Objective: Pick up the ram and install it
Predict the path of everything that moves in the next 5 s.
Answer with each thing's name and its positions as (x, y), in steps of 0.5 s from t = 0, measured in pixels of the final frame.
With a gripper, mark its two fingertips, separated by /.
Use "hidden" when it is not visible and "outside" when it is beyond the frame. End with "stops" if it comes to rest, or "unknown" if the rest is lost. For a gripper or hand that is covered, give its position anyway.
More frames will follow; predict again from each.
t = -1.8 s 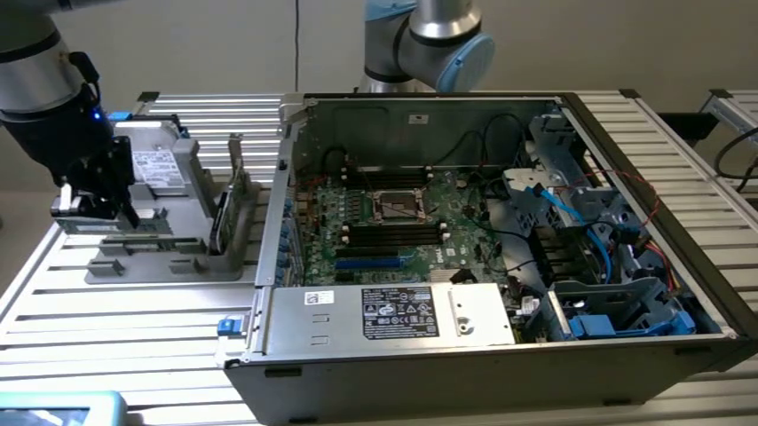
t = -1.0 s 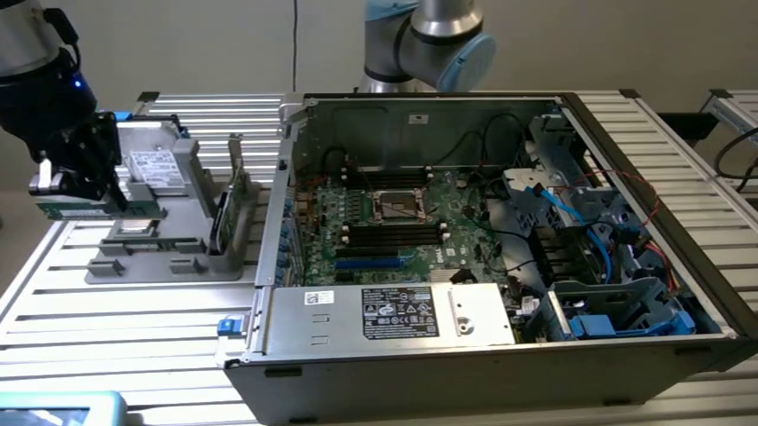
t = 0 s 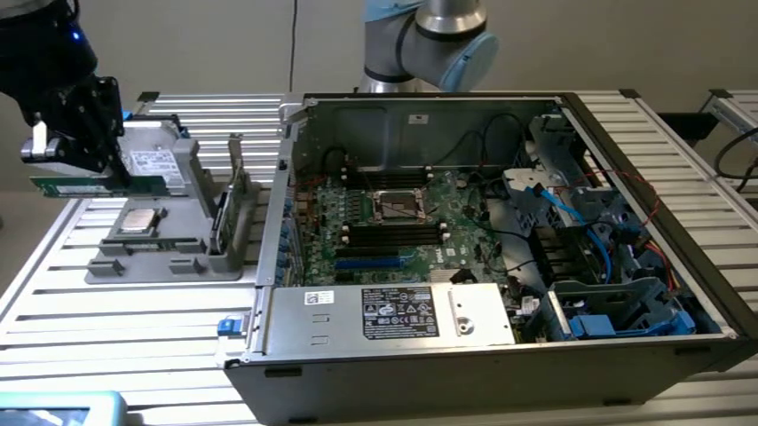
green RAM stick: (101, 186) (116, 180) (131, 174) (144, 168) (155, 157) (177, 157) (197, 156) (216, 155) (239, 154) (262, 154) (286, 153)
gripper: (121, 184)/(120, 186) (135, 175)/(134, 178) (153, 174)/(152, 176) (165, 161)/(164, 164) (179, 155)/(178, 157) (199, 154)/(199, 157) (220, 154)/(219, 156) (238, 153)/(238, 156) (260, 153)/(259, 155) (283, 152)/(283, 154) (306, 151)/(306, 154)

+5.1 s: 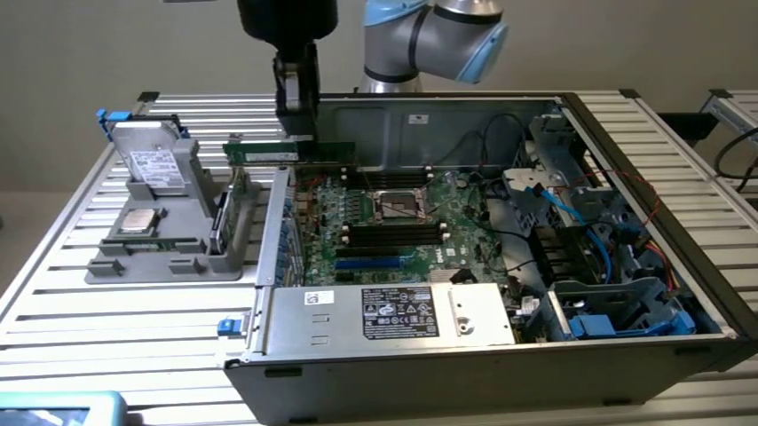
green RAM stick: (290, 153) (313, 153) (334, 152) (354, 152) (365, 147) (370, 142) (375, 139) (382, 138) (390, 137) stops
gripper: (311, 151)/(310, 154) (333, 151)/(333, 153) (355, 150)/(355, 152) (374, 149)/(374, 151) (385, 145)/(386, 147) (387, 139)/(387, 141) (391, 136)/(392, 138) (399, 135)/(399, 137) (408, 136)/(408, 138) (407, 129)/(407, 131) (407, 128)/(407, 130)

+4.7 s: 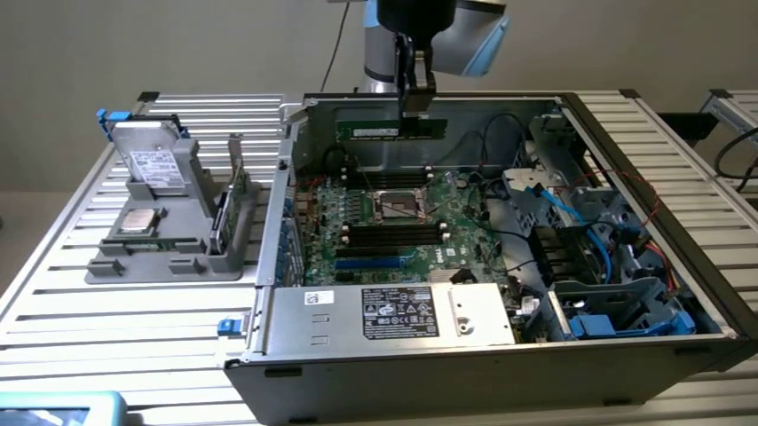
green RAM stick: (391, 130) (391, 133) (391, 136) (391, 138) (392, 141) (393, 147) (393, 153) (393, 159) (393, 160) (395, 162) (395, 166)
gripper: (407, 128)/(407, 129) (407, 130)/(407, 131) (407, 133)/(407, 135) (407, 136)/(407, 138) (407, 139)/(407, 141) (407, 145)/(407, 146) (408, 151)/(408, 152) (407, 157)/(408, 158) (408, 157)/(408, 159) (409, 160)/(410, 162) (410, 163)/(411, 165)

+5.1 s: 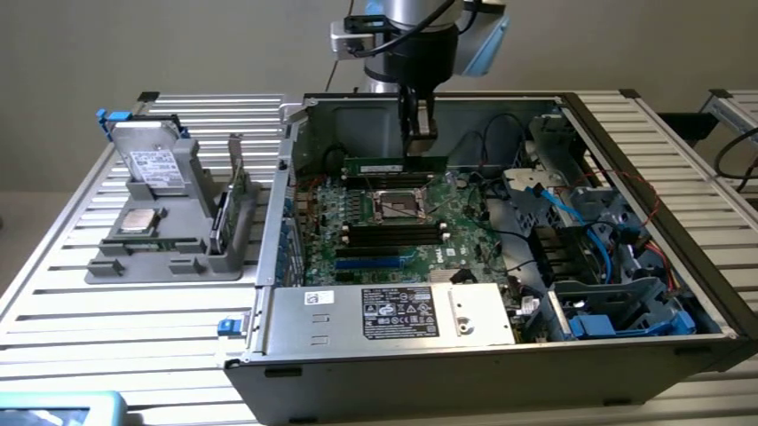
green RAM stick: (396, 167) (396, 173) (396, 179) (396, 185) (396, 190) (396, 194) (396, 199) (397, 204) stops
gripper: (410, 164)/(411, 166) (410, 170)/(411, 172) (410, 176)/(410, 178) (410, 183)/(410, 184) (410, 188)/(411, 190) (411, 193)/(411, 195) (411, 198)/(411, 200) (411, 202)/(412, 204) stops

